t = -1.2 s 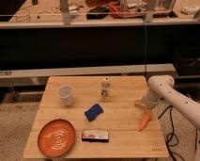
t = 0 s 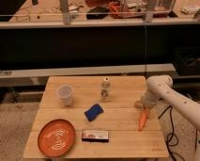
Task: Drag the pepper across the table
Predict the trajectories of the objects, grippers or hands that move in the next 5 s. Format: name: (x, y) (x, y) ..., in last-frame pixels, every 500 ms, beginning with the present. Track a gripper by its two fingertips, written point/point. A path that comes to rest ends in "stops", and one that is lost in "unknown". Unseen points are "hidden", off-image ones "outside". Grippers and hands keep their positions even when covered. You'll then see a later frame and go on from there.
orange toy carrot: (143, 118) (141, 117) (138, 116) (135, 115) (133, 116) (132, 116) (131, 117) (129, 117) (127, 117) (127, 118) (126, 118)
robot's right gripper: (146, 119)/(132, 107) (142, 117)/(134, 110) (138, 113)/(137, 113) (134, 114)/(133, 113) (133, 114)/(132, 113) (132, 114)/(131, 113) (131, 114)/(130, 113) (130, 114)/(129, 113) (128, 114)/(127, 114) (127, 115)/(126, 114) (126, 115)/(125, 115)

